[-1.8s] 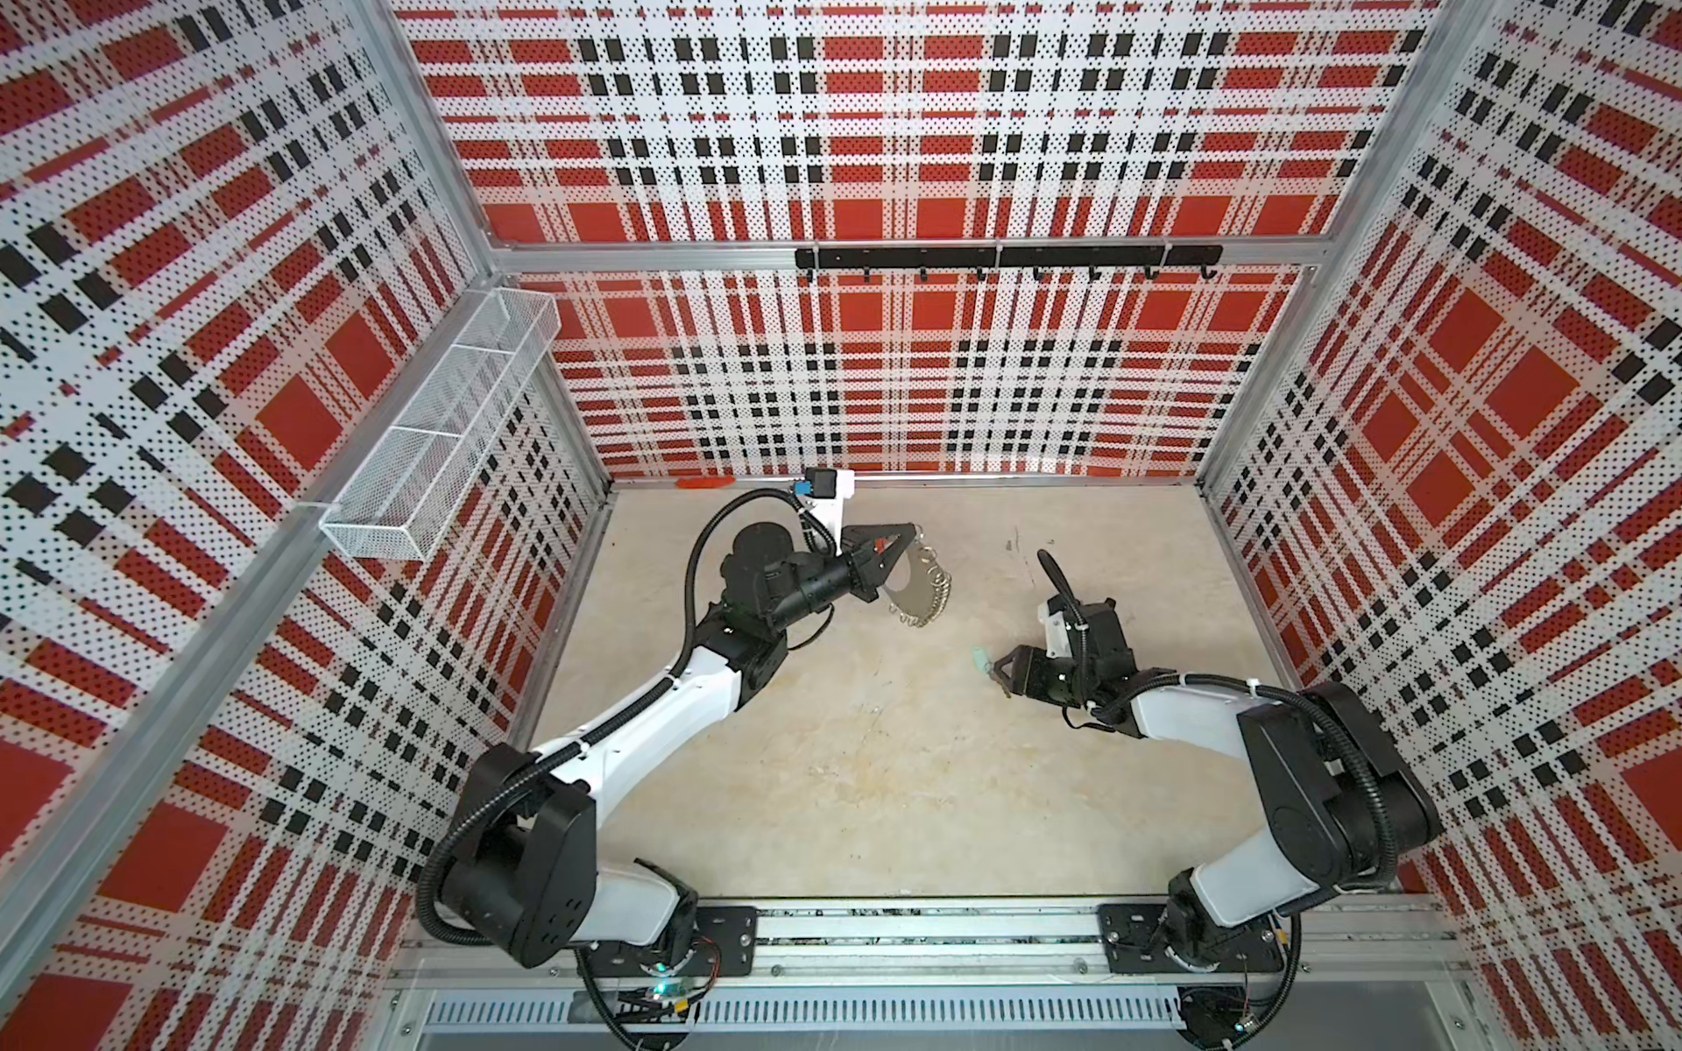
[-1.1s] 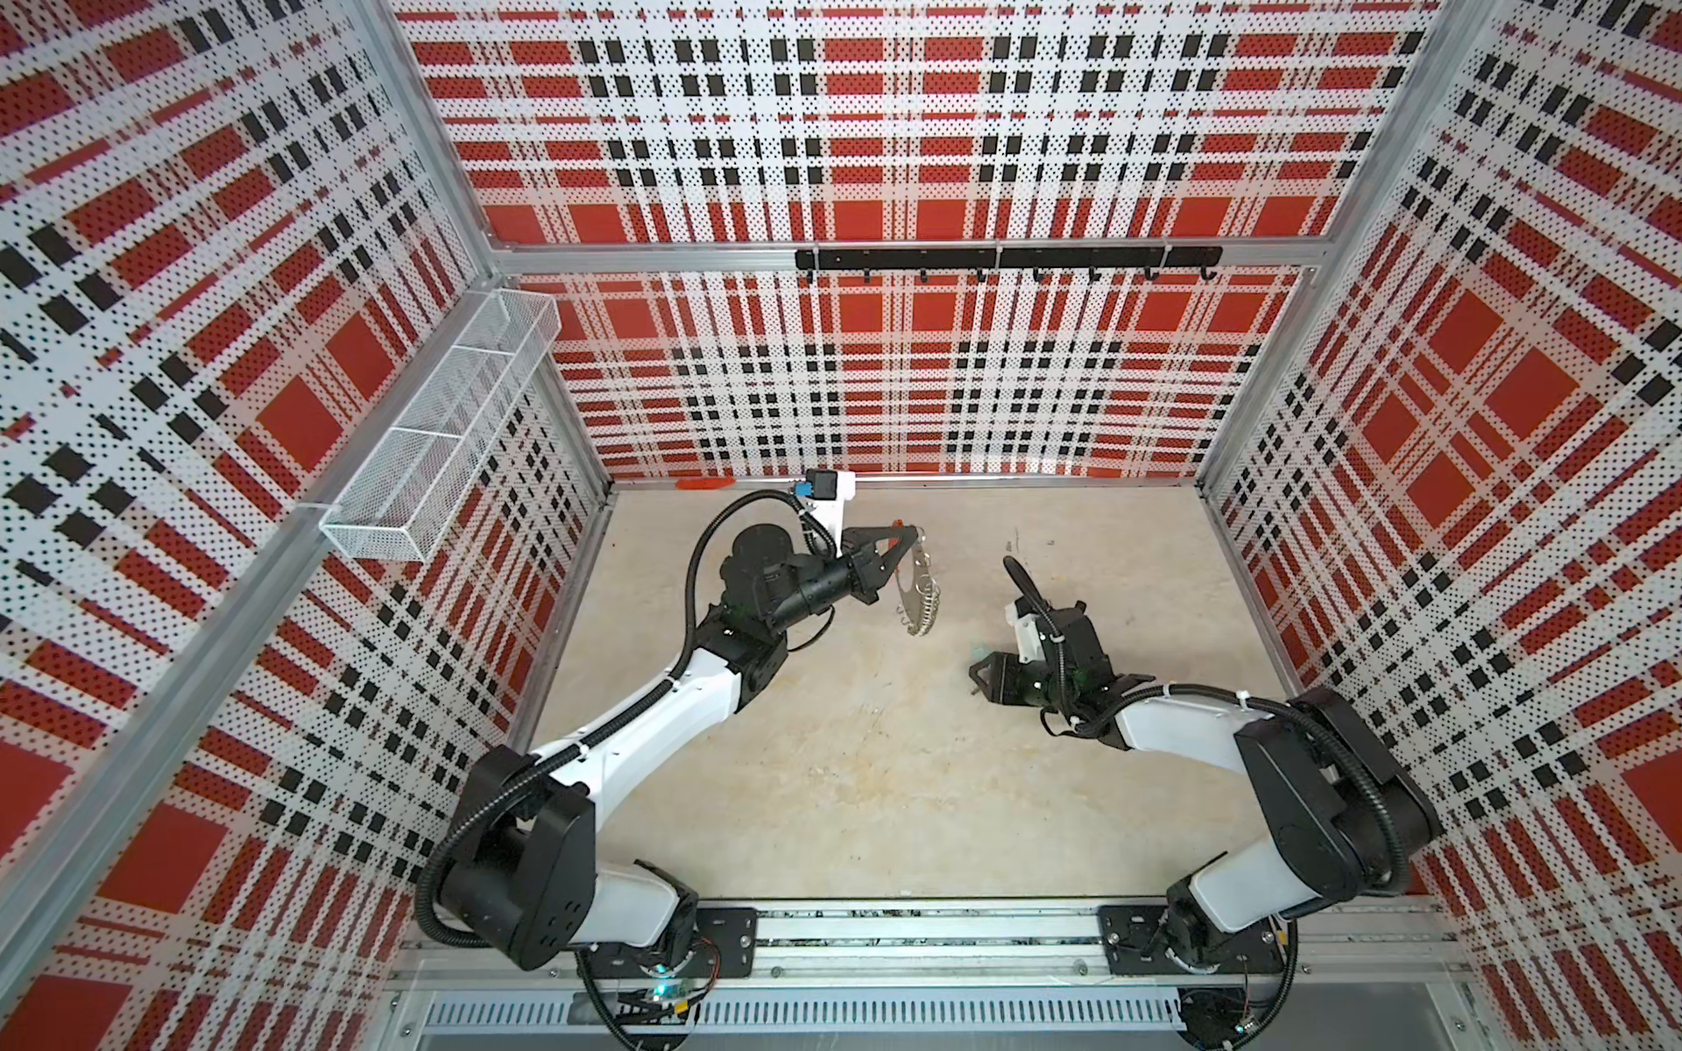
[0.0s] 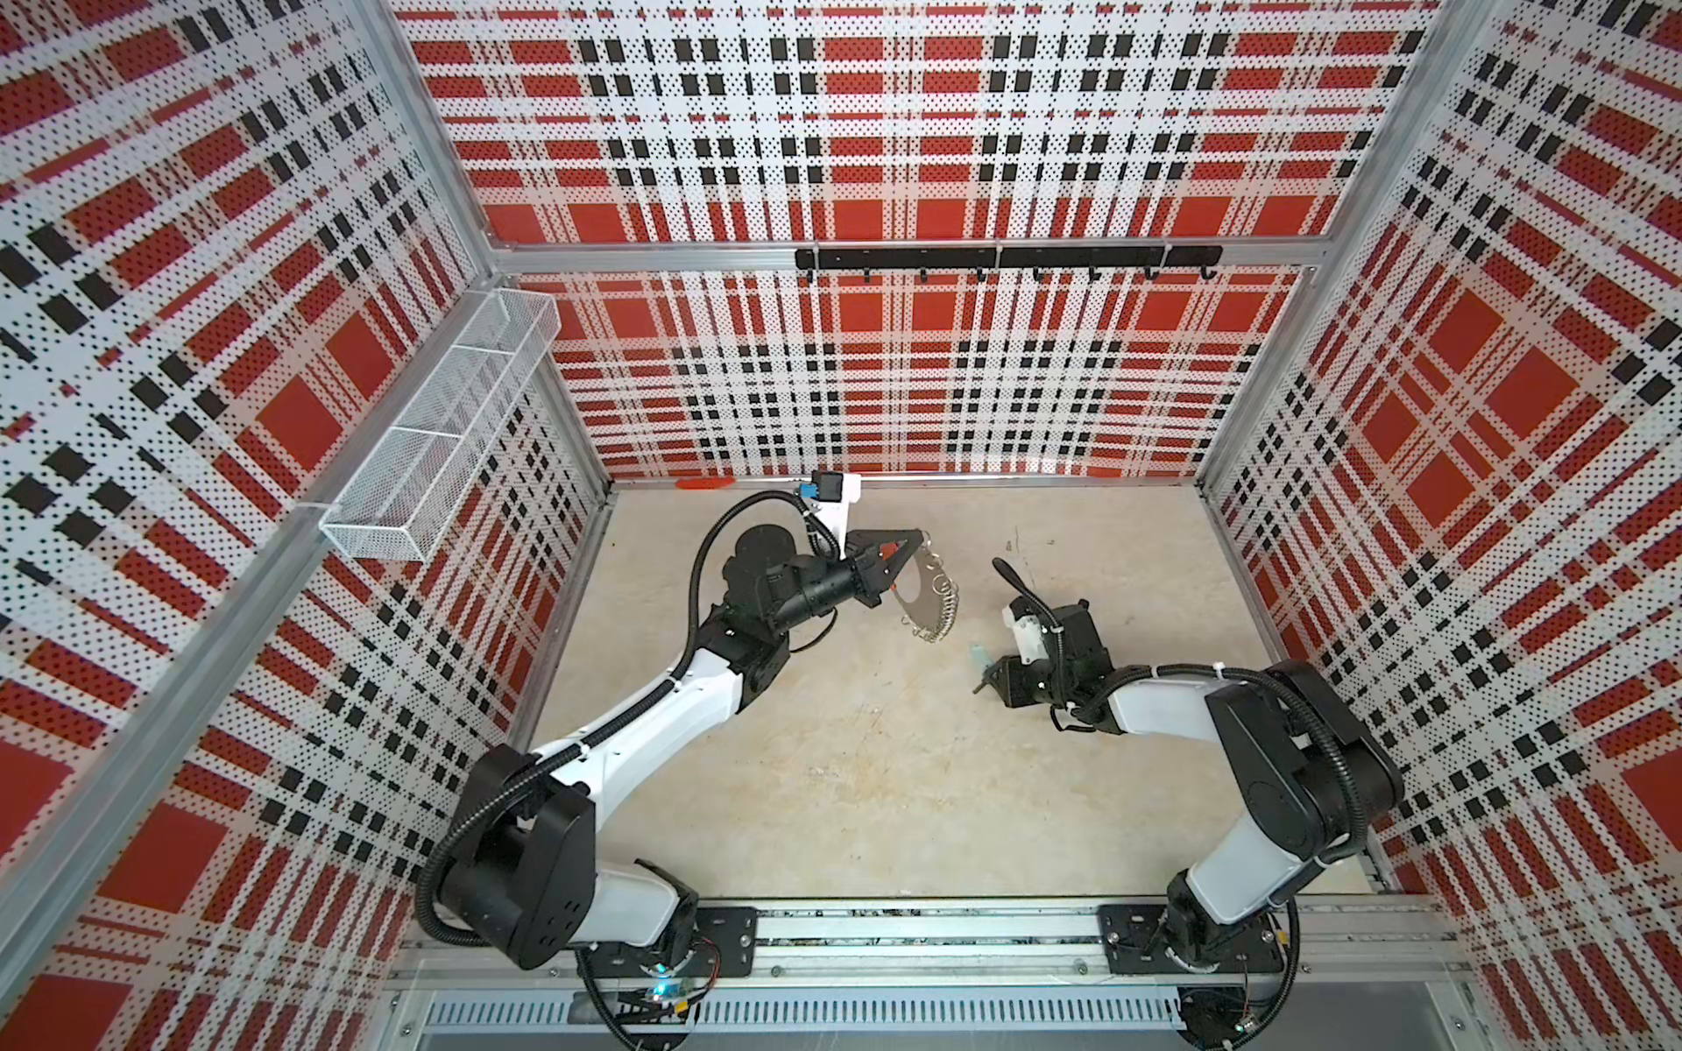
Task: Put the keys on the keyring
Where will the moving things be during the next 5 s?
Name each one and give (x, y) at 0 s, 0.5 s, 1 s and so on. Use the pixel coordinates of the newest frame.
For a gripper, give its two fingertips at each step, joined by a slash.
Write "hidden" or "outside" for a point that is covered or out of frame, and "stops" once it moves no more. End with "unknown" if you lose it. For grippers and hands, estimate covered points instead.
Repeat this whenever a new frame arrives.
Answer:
metal keyring holder with rings: (925, 594) (930, 599) (920, 589) (922, 590) (923, 591) (924, 591) (925, 591) (932, 602) (948, 604) (933, 602) (959, 637)
red-headed key: (888, 554) (896, 589) (896, 541) (900, 538) (900, 540) (897, 547) (894, 553) (902, 581) (916, 549) (903, 552) (928, 616)
pale teal-headed key: (978, 660) (983, 660) (993, 654) (997, 654) (999, 654) (999, 653) (999, 652) (1000, 648) (1013, 564) (992, 588) (969, 575)
robot's left gripper: (920, 537)/(920, 537) (921, 537)/(921, 537) (921, 537)/(922, 538) (923, 539)/(923, 539) (923, 539)/(923, 539) (923, 539)/(923, 539) (923, 539)/(923, 539) (927, 540)/(928, 540) (943, 551)/(944, 551) (938, 559)/(939, 560) (946, 565)/(947, 565)
robot's right gripper: (986, 675)/(997, 674) (986, 672)/(999, 671) (990, 669)/(1005, 669) (996, 660)/(1013, 660) (998, 664)/(1012, 666) (996, 660)/(1007, 662) (996, 658)/(1005, 660) (1012, 646)/(1013, 647) (1020, 558)/(1021, 558) (999, 576)/(999, 575) (971, 570)/(971, 570)

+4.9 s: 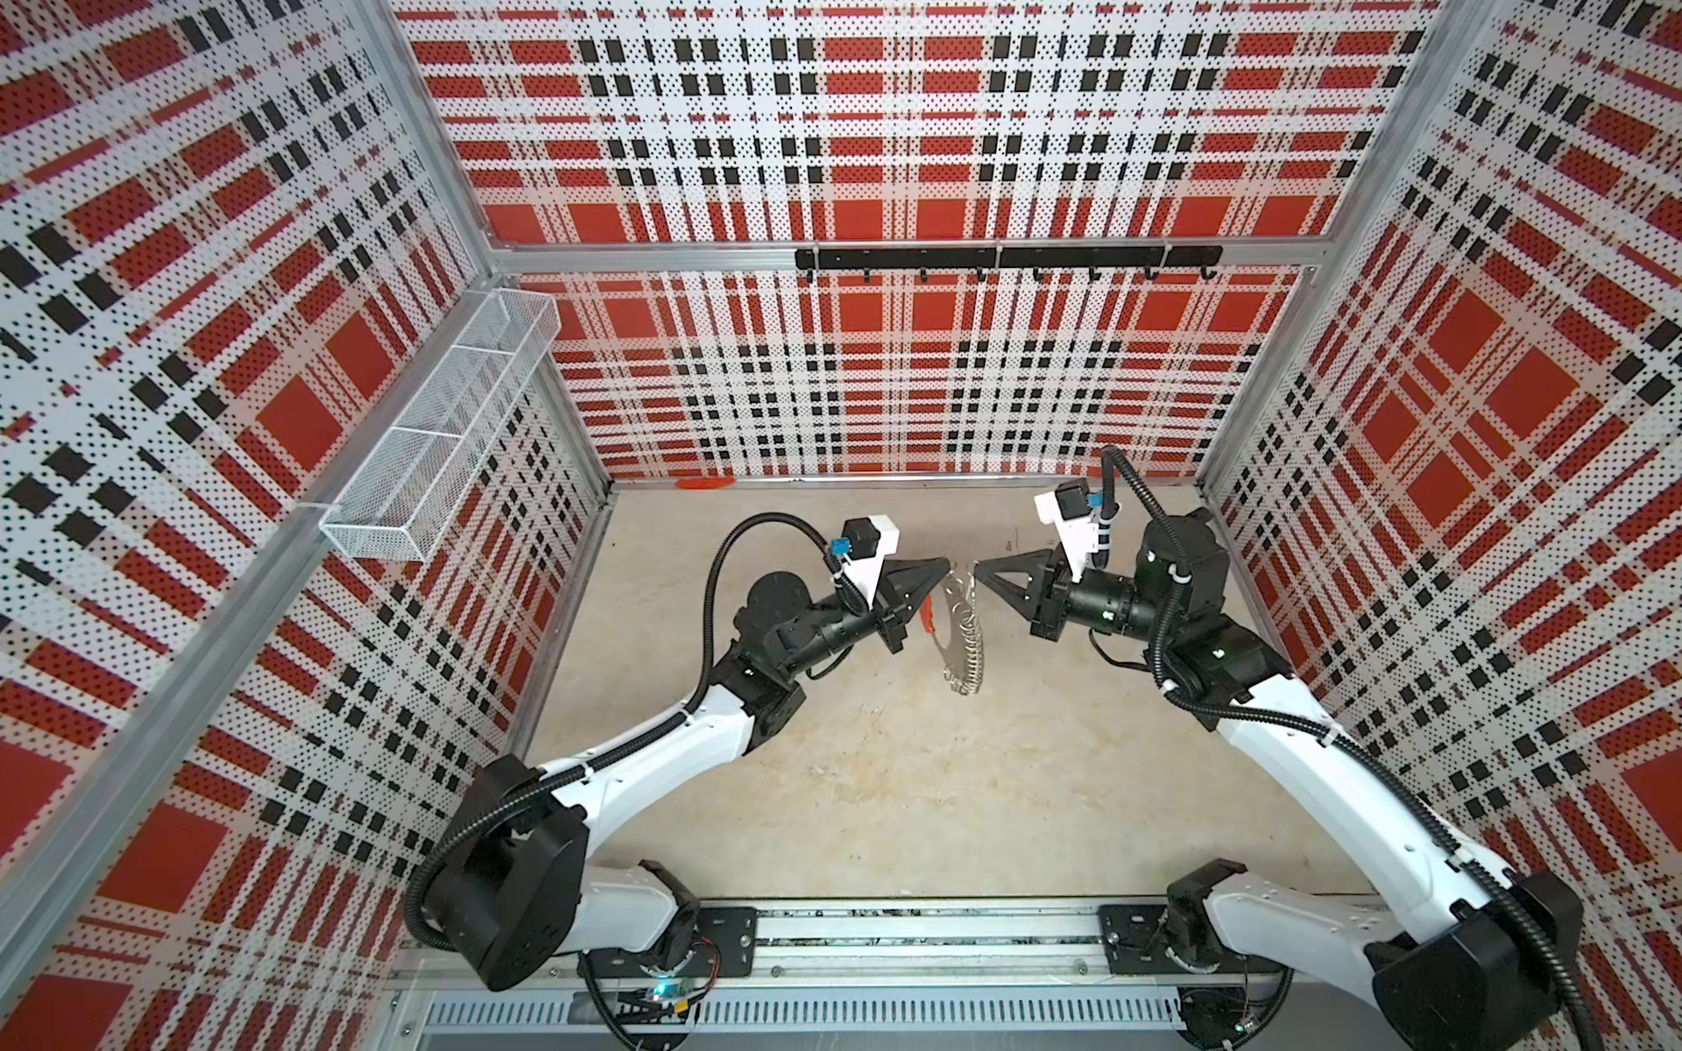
red-headed key: (928, 615) (930, 619) (922, 587) (922, 554) (926, 556) (928, 586) (932, 579) (933, 552) (916, 556) (921, 575) (927, 595)

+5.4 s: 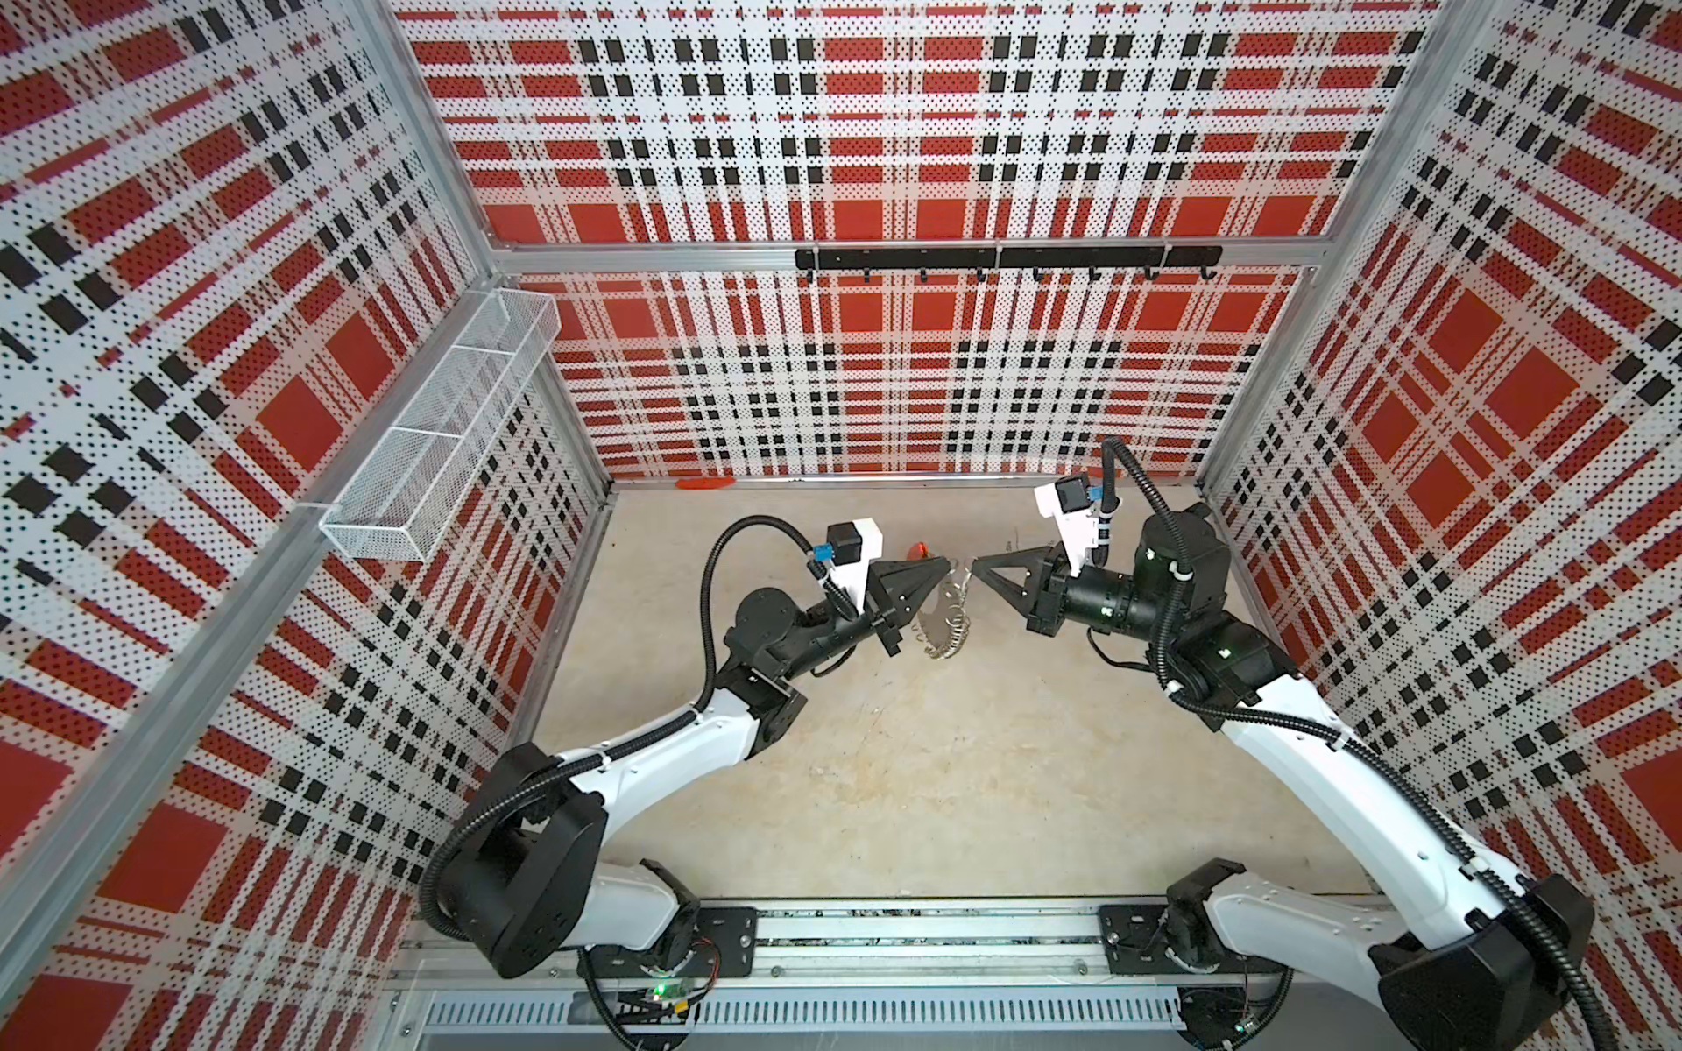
red-headed key: (917, 554) (920, 560) (930, 604) (922, 561) (912, 554) (918, 600) (922, 552) (921, 554) (918, 558) stops

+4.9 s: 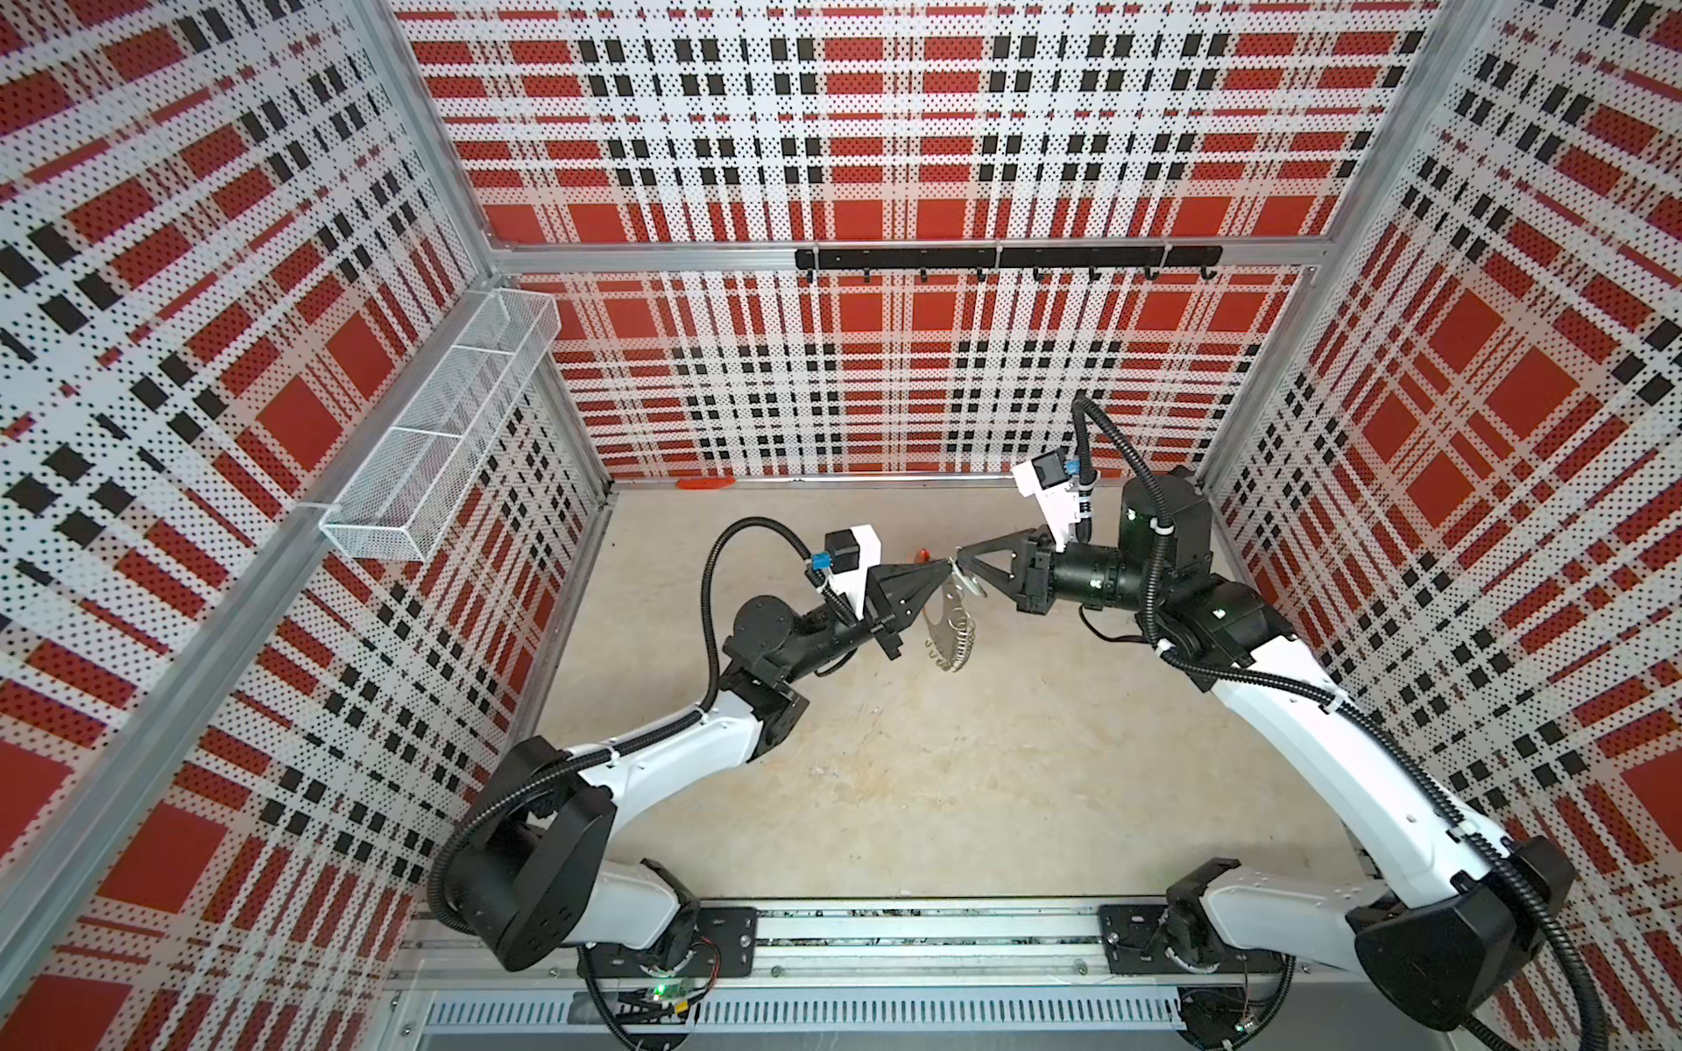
red-headed key: (920, 560) (925, 615) (917, 560) (924, 596) (936, 596) (923, 542) (915, 547) (912, 551) (904, 540) (900, 545) (890, 559)
robot's left gripper: (948, 566)/(948, 567) (947, 566)/(948, 567) (947, 566)/(948, 566) (943, 558)/(944, 558) (944, 559)/(944, 559) (942, 556)/(942, 557) (942, 557)/(942, 557) (944, 552)/(944, 552) (924, 534)/(924, 534) (929, 541)/(929, 541) (918, 571)/(918, 571)

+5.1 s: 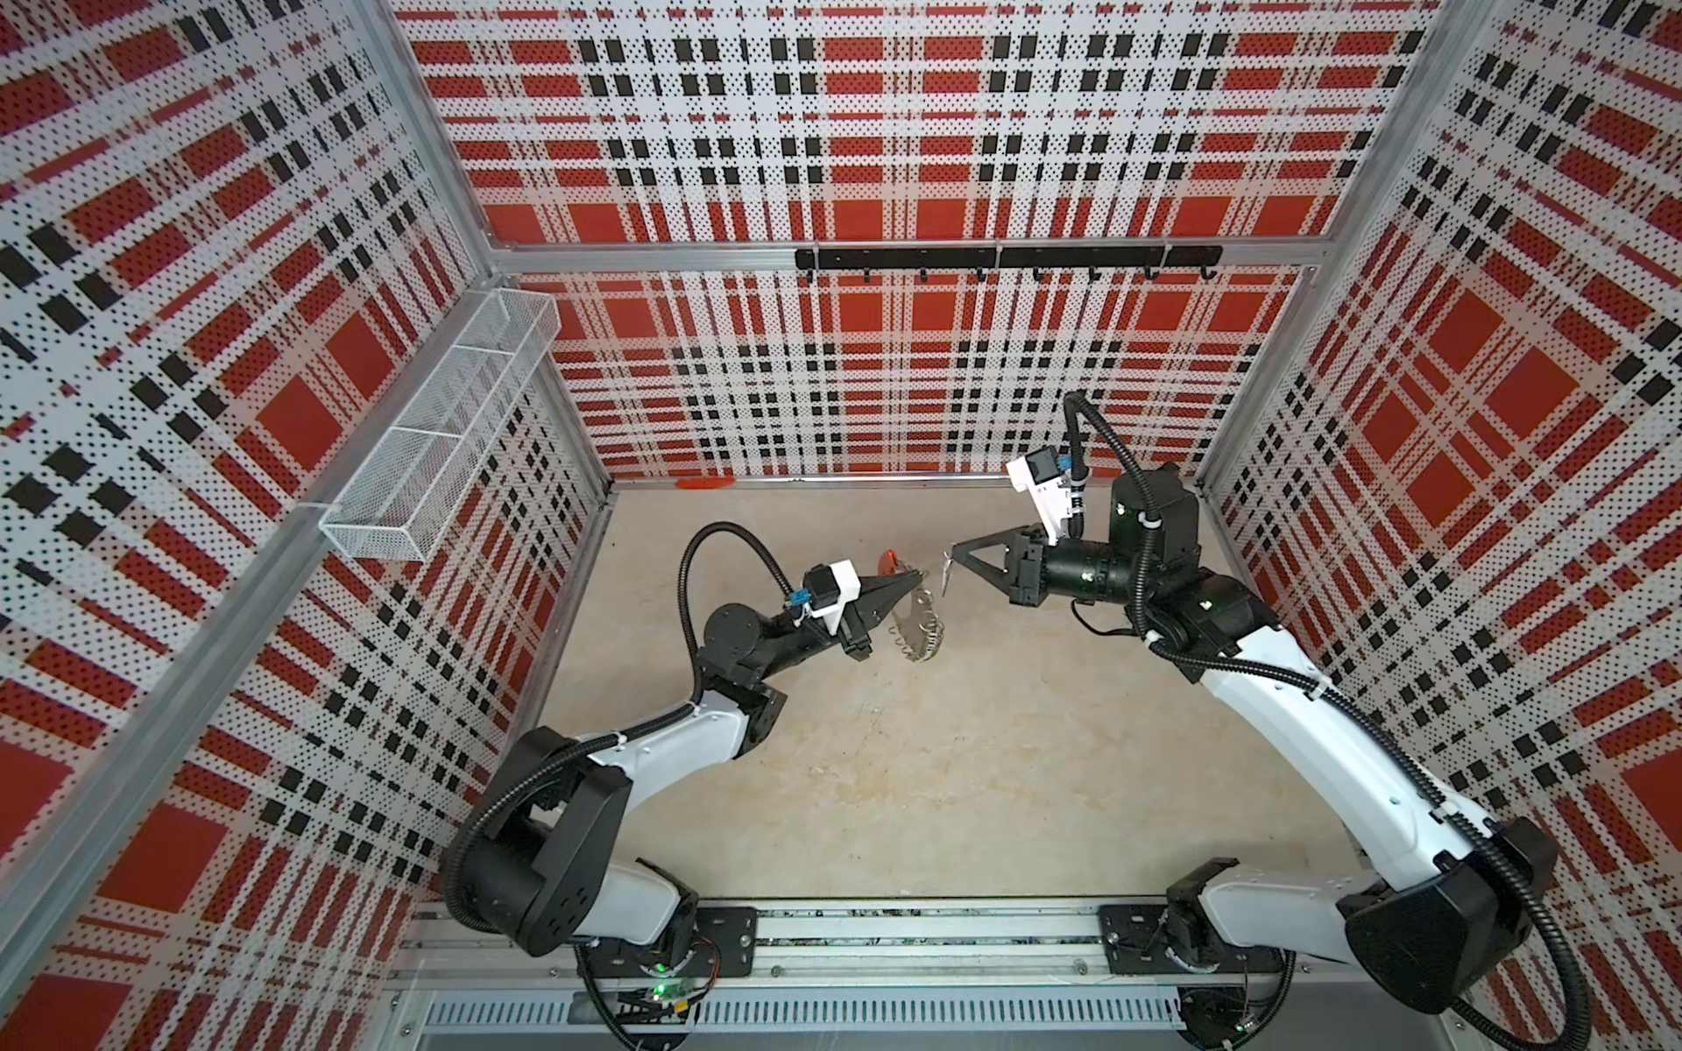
pale teal-headed key: (946, 568) (939, 575) (931, 583) (924, 588) (919, 585) (914, 580) (912, 575) (915, 573) (919, 573) stops
robot's right gripper: (953, 554)/(954, 553) (935, 570)/(935, 570) (934, 577)/(934, 576) (927, 578)/(927, 578) (922, 578)/(923, 578) (921, 568)/(921, 567) (922, 561)/(922, 560) (926, 559)/(926, 558) (935, 559)/(935, 558) stops

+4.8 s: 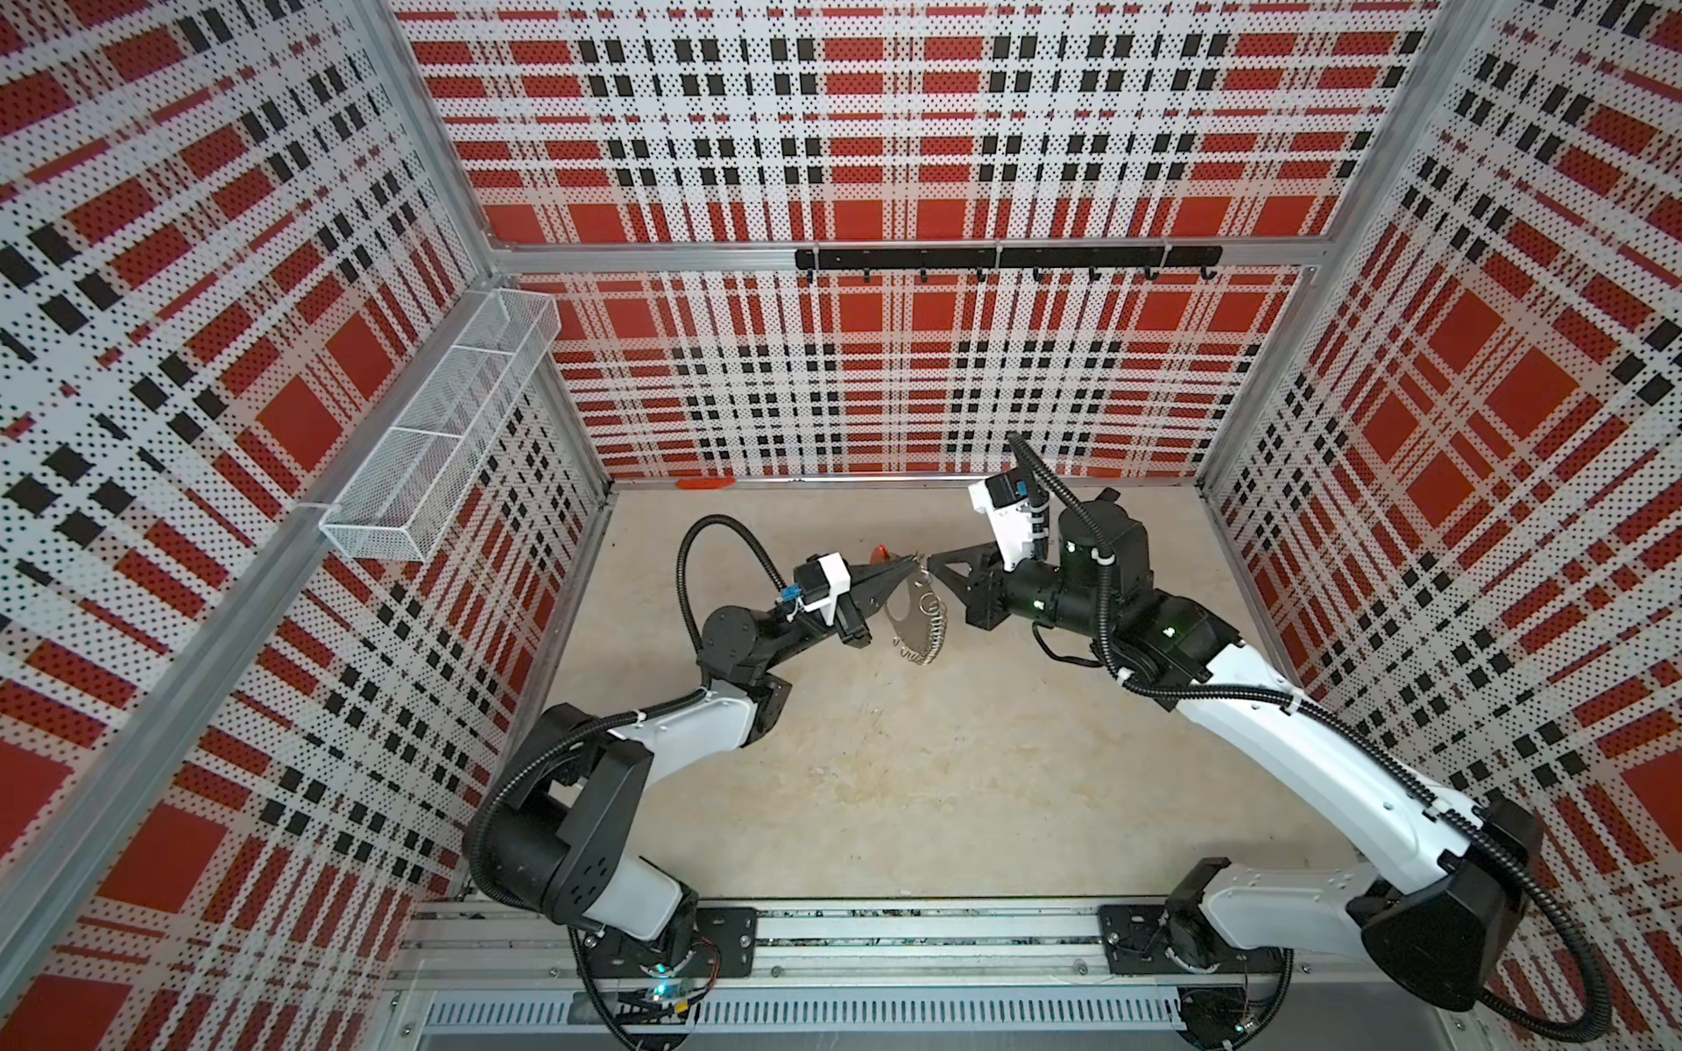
red-headed key: (880, 557) (895, 554) (909, 557) (917, 559) (917, 544) (916, 542) (912, 561) (913, 581) (921, 576) (925, 563) (920, 539)

